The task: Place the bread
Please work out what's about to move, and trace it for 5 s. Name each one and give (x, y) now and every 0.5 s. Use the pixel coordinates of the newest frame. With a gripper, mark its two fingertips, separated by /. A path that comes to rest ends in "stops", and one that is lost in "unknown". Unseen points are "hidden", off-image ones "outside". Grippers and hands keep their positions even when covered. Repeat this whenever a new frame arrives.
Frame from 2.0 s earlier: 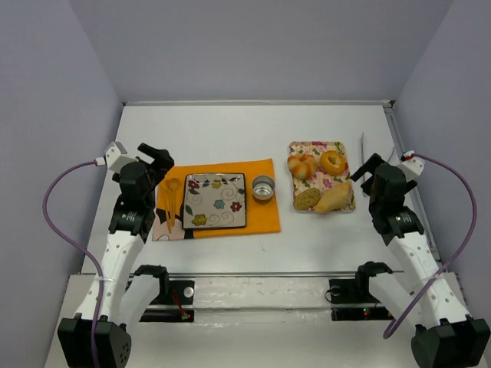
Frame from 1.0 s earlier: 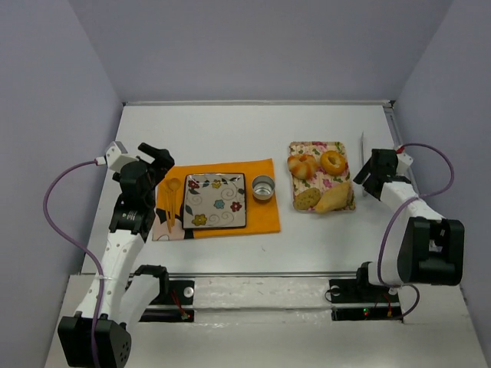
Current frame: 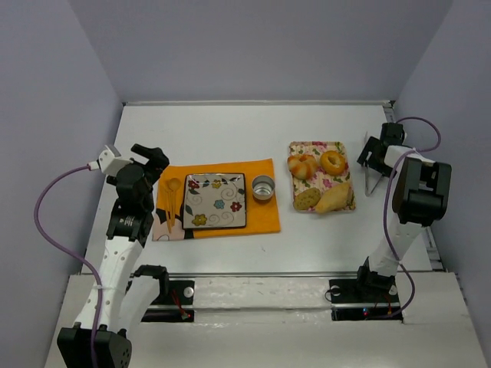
metal tongs: (376, 163) (378, 159) (365, 164) (356, 172) (350, 179) (350, 166) (256, 174) (235, 191) (248, 172) (281, 152) (329, 191)
ring-shaped bagel: (333, 163) (333, 163) (333, 163) (333, 163) (332, 162) (327, 143) (214, 165) (200, 195) (201, 197) stops
robot's right gripper: (364, 165)/(385, 174) (372, 162)/(377, 164) (360, 160)/(371, 165) (349, 174)/(361, 179) (343, 181)/(352, 186) (343, 169)/(348, 170) (255, 179)/(259, 176) (233, 199)/(237, 195) (231, 196)/(243, 185) (273, 160)/(291, 155) (345, 194)/(364, 203)

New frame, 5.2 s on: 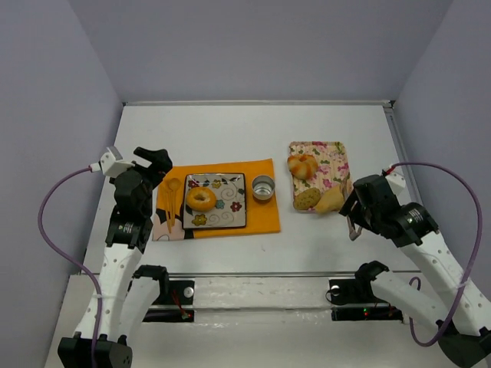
metal tongs: (351, 209) (341, 211) (344, 195) (324, 186) (255, 190) (254, 188) (252, 185) (317, 139) (353, 152) (373, 160) (374, 162)
long pale bread roll: (334, 198) (332, 198) (331, 177) (304, 168) (223, 189) (228, 190) stops
robot's right gripper: (345, 208)/(363, 218) (332, 212)/(347, 220) (334, 210)/(343, 215) (334, 170)/(342, 173) (253, 196)/(259, 192) (246, 201)/(256, 196) (249, 191)/(264, 185) (315, 139)/(330, 142) (366, 153)/(379, 157) (364, 161)/(386, 167) (382, 138)/(407, 149)

